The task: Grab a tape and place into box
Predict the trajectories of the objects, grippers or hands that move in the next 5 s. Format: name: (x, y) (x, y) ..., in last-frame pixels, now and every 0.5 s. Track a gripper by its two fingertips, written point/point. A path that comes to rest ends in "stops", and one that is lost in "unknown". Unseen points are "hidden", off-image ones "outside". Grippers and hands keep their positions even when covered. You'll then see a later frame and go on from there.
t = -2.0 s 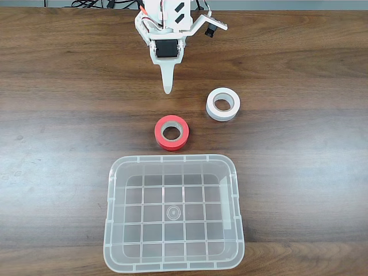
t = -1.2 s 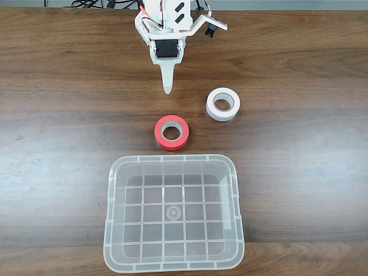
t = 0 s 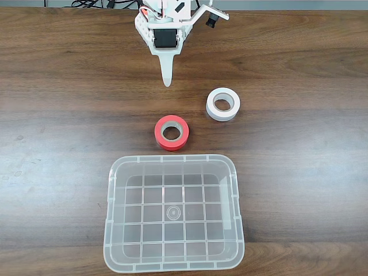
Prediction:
red tape roll: (171, 133) (171, 133) (171, 133) (171, 133) (171, 132) (171, 131) (171, 123) (172, 104) (174, 163) (175, 204) (168, 215)
gripper: (167, 87)/(167, 87) (167, 77)/(167, 77) (167, 92)/(167, 92) (167, 112)/(168, 113) (167, 115)/(171, 128) (167, 120)/(169, 125) (167, 116)/(168, 119) (167, 98)/(168, 100) (170, 142)/(171, 145) (171, 195)/(172, 199) (171, 195)/(174, 207)

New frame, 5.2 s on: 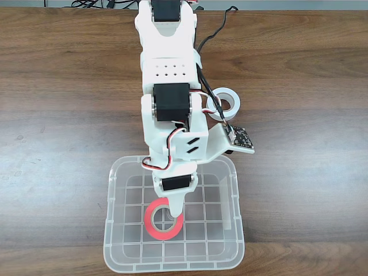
gripper: (171, 195)/(174, 209) (171, 178)/(172, 184) (174, 94)/(174, 94) (169, 28)/(169, 28) (171, 70)/(171, 70) (171, 86)/(171, 86) (170, 89)/(170, 89) stops

